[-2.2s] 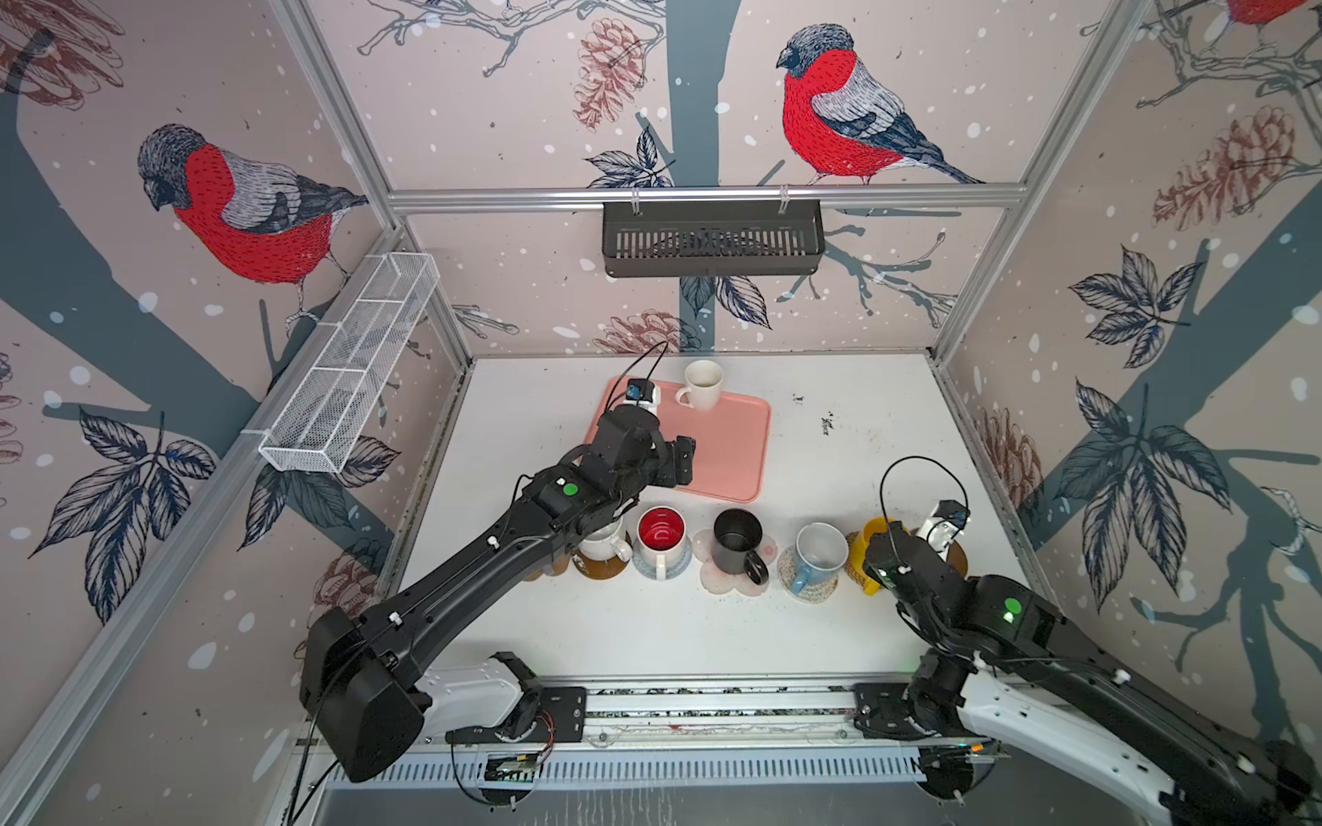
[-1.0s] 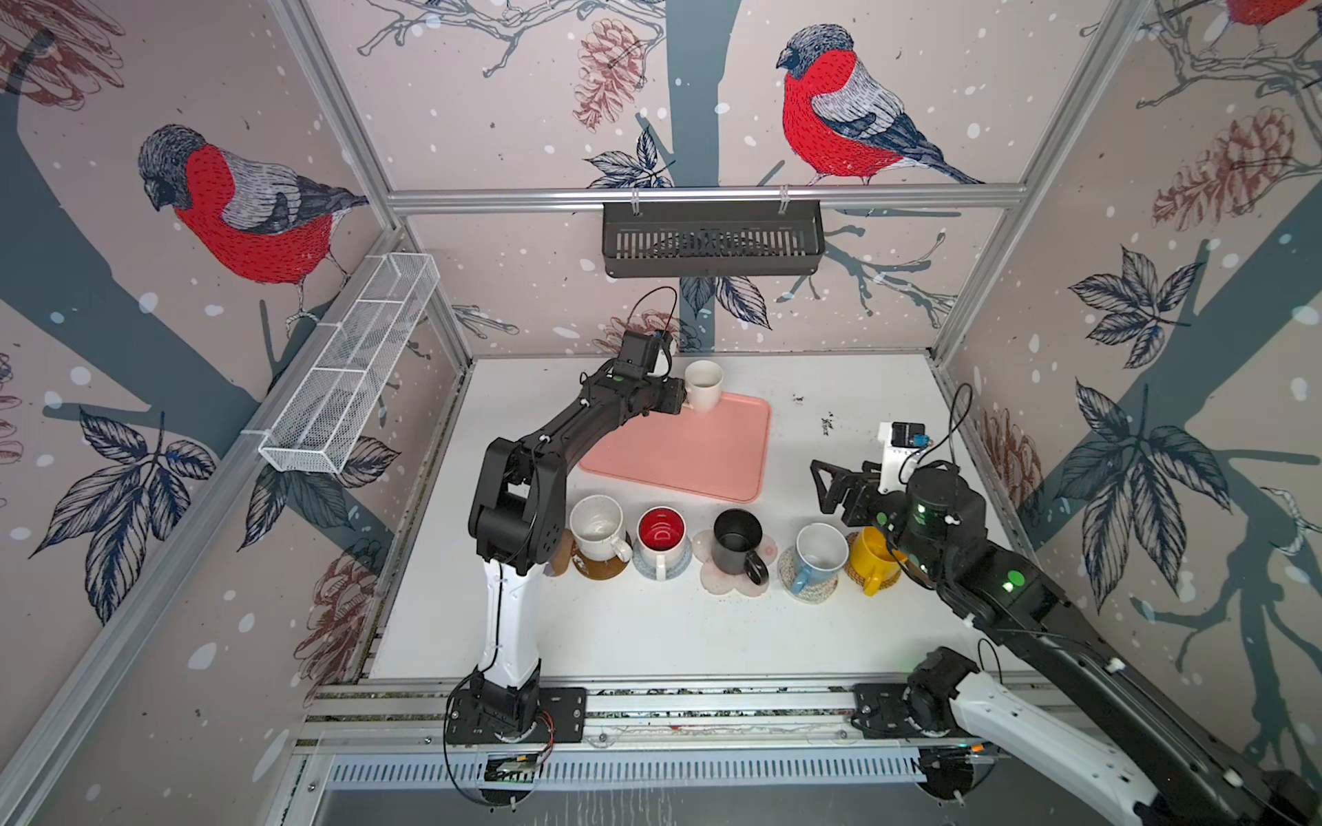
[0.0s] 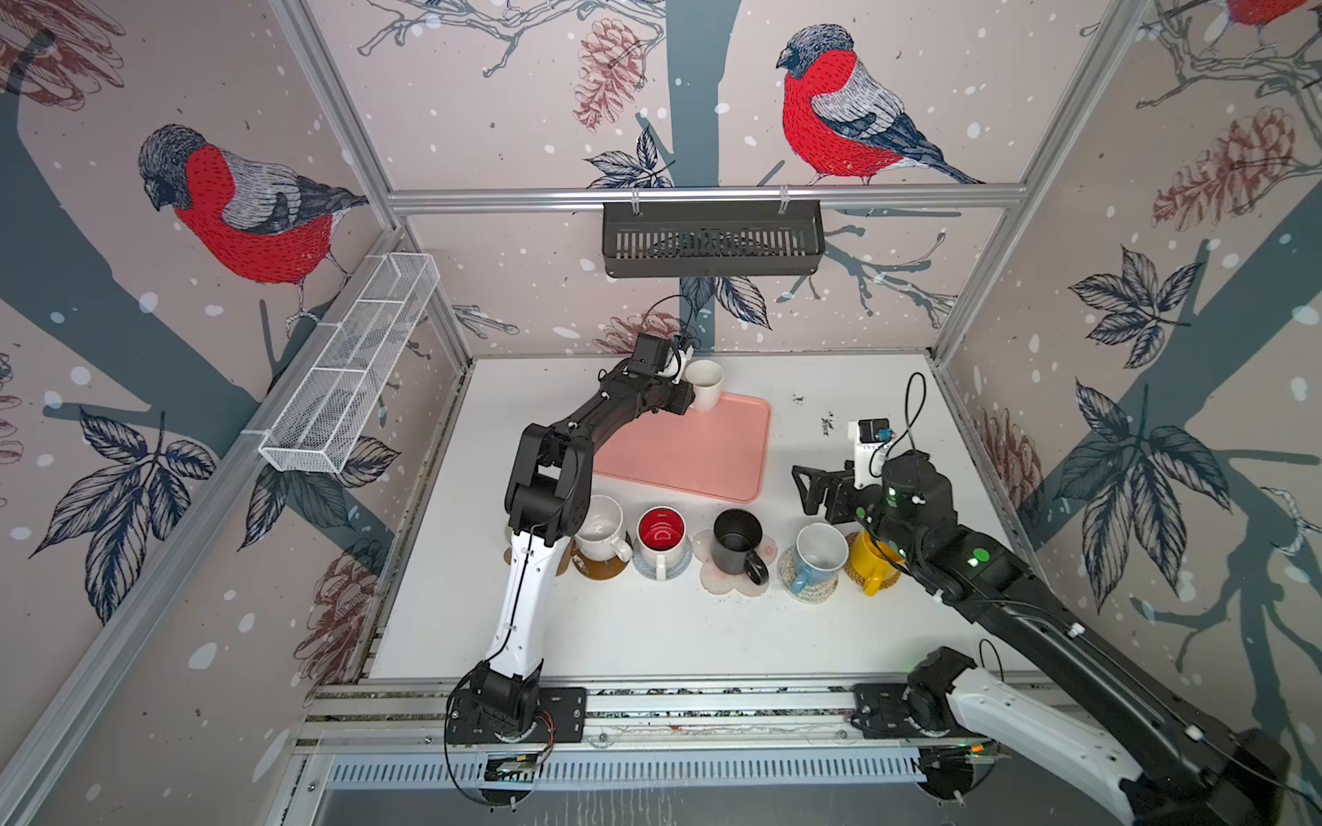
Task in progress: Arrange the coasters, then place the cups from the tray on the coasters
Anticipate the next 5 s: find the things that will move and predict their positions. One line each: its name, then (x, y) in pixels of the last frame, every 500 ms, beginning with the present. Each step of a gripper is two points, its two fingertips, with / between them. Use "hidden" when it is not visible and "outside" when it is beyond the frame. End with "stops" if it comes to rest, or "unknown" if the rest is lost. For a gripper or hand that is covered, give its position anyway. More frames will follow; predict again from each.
cream white mug: (702, 384) (701, 382) (697, 377) (726, 354) (779, 361) hidden (740, 434) hidden hidden hidden (740, 434)
robot's left gripper: (680, 392)/(695, 397) (685, 395)/(690, 397) (682, 392)/(687, 394) (704, 363)/(710, 366) (768, 383)/(774, 387) (726, 402)/(733, 403) (709, 450)/(717, 451) (723, 452)/(730, 452) (722, 452)/(746, 454) (709, 439)/(755, 439) (669, 435)/(722, 432)
robot's right gripper: (794, 469)/(844, 464) (792, 472)/(841, 467) (792, 474)/(841, 470) (819, 456)/(867, 458) (886, 429)/(936, 446) (879, 440)/(926, 459) (865, 444)/(910, 461) (863, 449)/(908, 465) (862, 450)/(907, 465) (857, 449)/(901, 466) (805, 458)/(850, 475)

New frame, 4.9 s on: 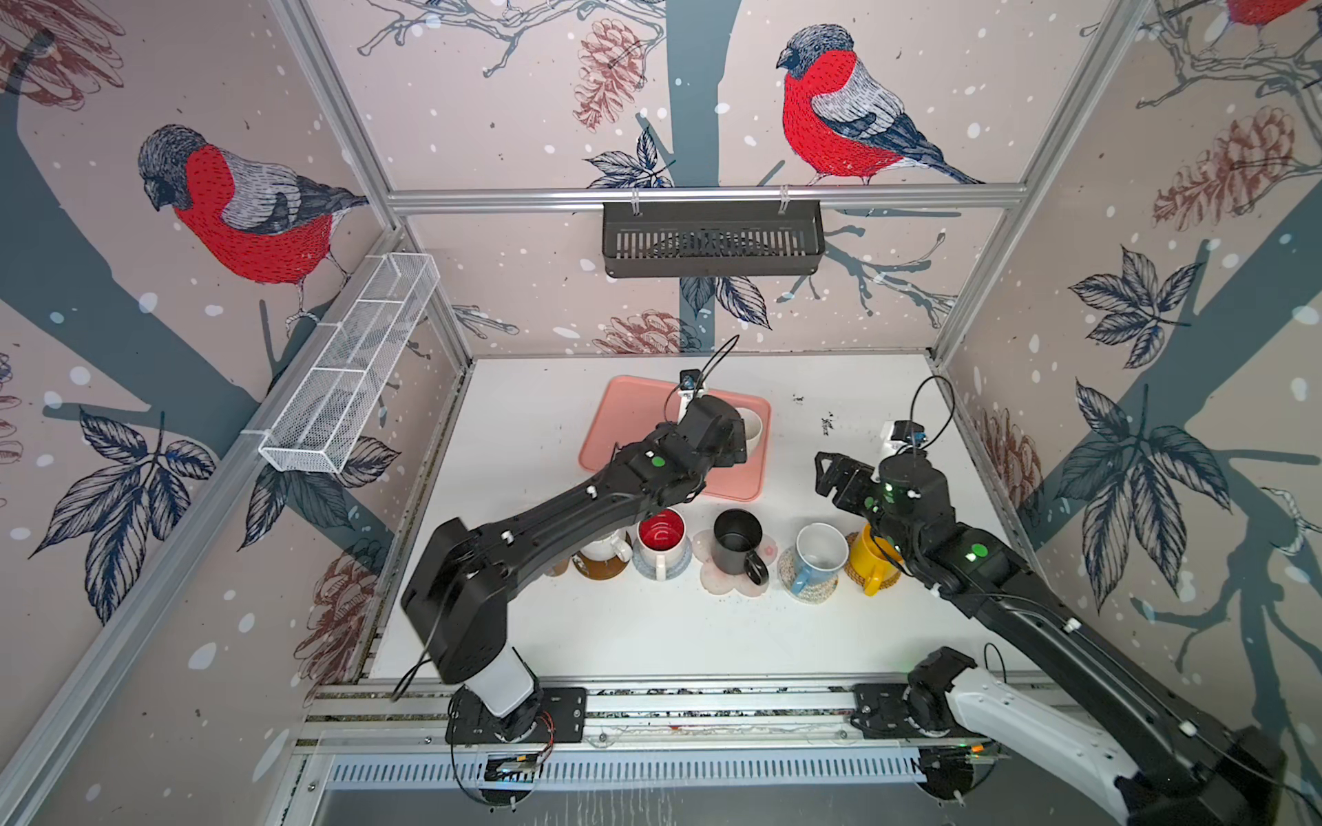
robot's left gripper: (685, 429)/(736, 427) (610, 462)/(661, 456) (571, 480)/(622, 470) (558, 479)/(612, 473) (551, 487)/(606, 481) stops
robot's right gripper: (818, 455)/(862, 473) (759, 445)/(804, 466) (728, 448)/(767, 467) (717, 451)/(750, 466) (734, 464)/(760, 474) (733, 462)/(757, 467) (741, 463)/(750, 464) stops

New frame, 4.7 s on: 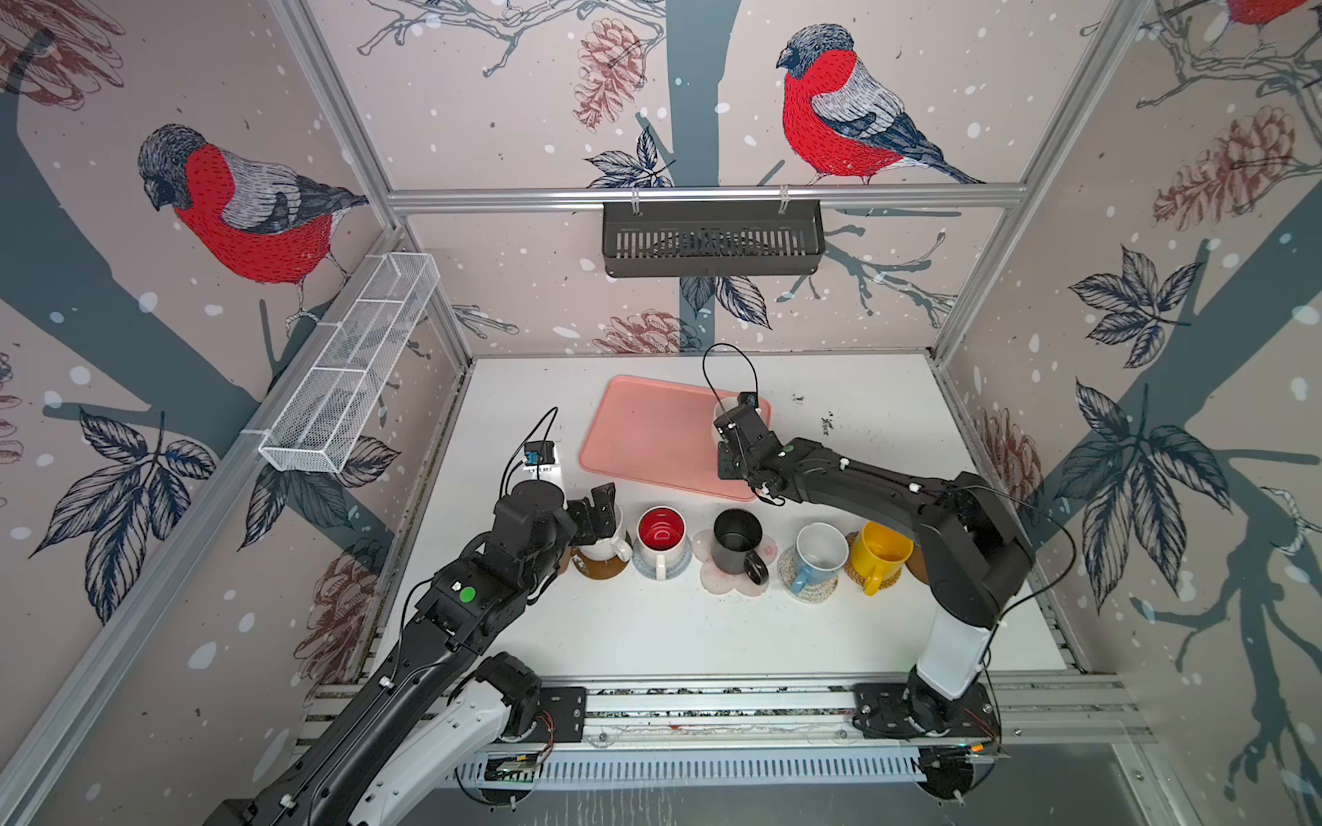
cream white mug: (735, 427) (737, 421) (773, 415) hidden hidden hidden hidden hidden hidden hidden hidden
robot's left gripper: (558, 490)/(612, 486) (564, 490)/(618, 487) (599, 468)/(652, 471) (647, 482)/(699, 491) (650, 492)/(701, 502) stops
robot's right gripper: (731, 452)/(738, 452) (737, 452)/(744, 452) (773, 439)/(780, 440) (855, 463)/(863, 466) (922, 498)/(930, 503) (937, 523)/(944, 529) (932, 547)/(939, 554) (930, 547)/(937, 554) (929, 551)/(936, 558) stops

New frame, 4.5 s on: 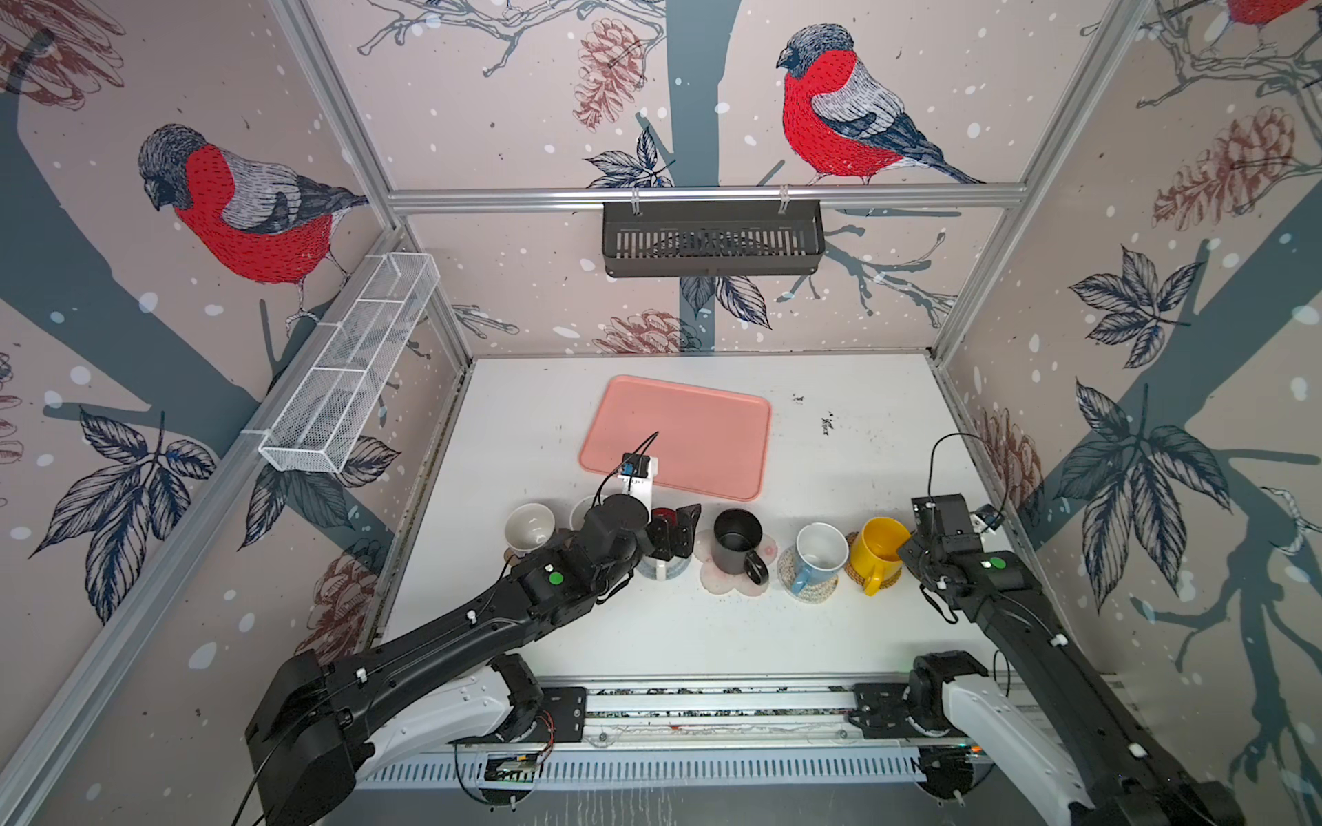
robot's left gripper: (649, 498)/(699, 508) (649, 499)/(699, 509) (648, 499)/(699, 509) (649, 499)/(699, 509) (649, 499)/(699, 509) (649, 499)/(699, 509) (649, 498)/(699, 508) (648, 496)/(699, 506) (634, 460)/(690, 465) (561, 427)/(616, 420) (536, 427)/(588, 420)
robot's right gripper: (924, 554)/(931, 561) (920, 552)/(935, 567) (926, 557)/(933, 564) (929, 557)/(936, 564) (930, 555)/(938, 562) (928, 558)/(936, 565) (923, 548)/(943, 565) (940, 534)/(961, 555) (932, 450)/(972, 478) (880, 417)/(933, 434) (845, 431)/(898, 436)

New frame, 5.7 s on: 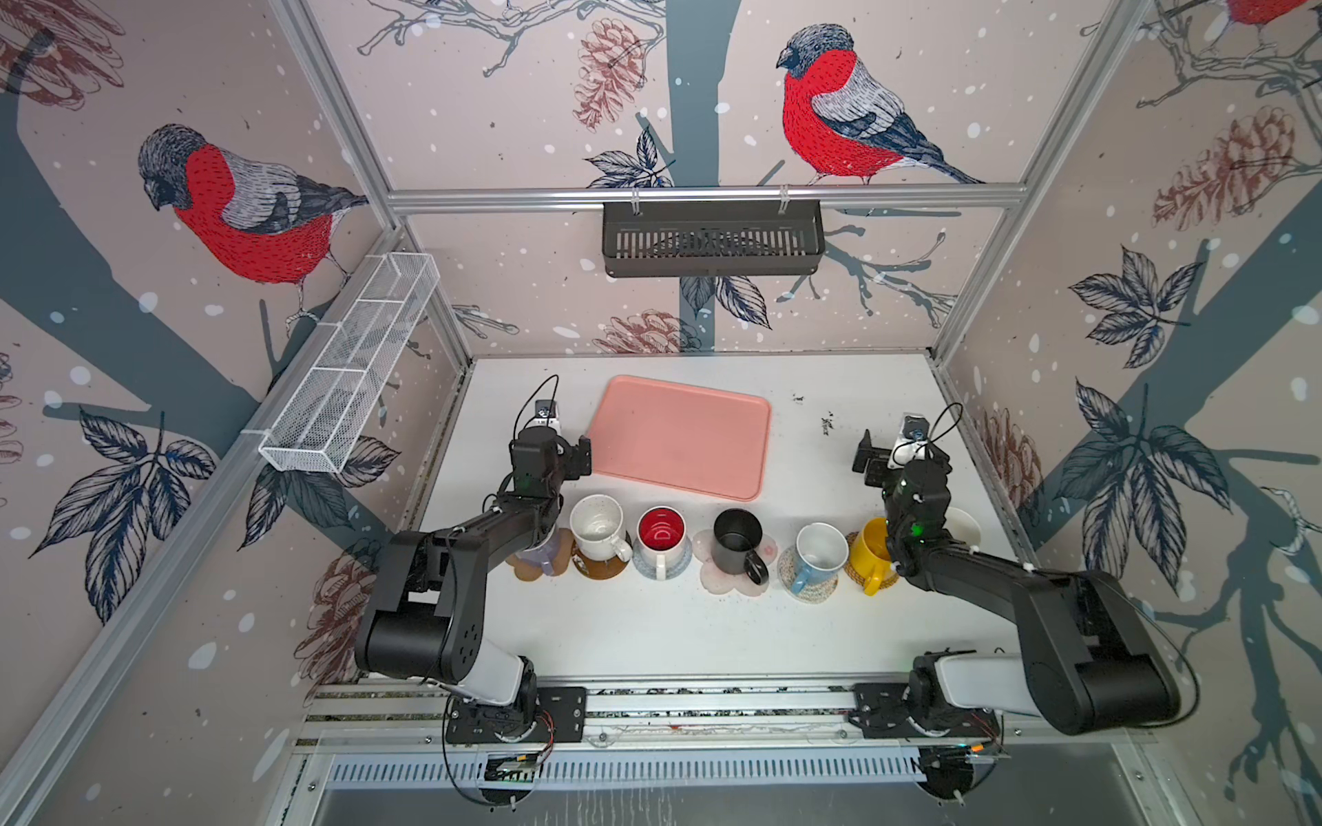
robot's left gripper: (533, 439)/(581, 438) (531, 455)/(580, 457) (517, 462)/(567, 459) (513, 468)/(564, 463) (515, 464)/(566, 461) (511, 463)/(563, 458) stops
robot's right gripper: (867, 433)/(923, 440) (871, 447)/(928, 455) (872, 457)/(928, 465) stops

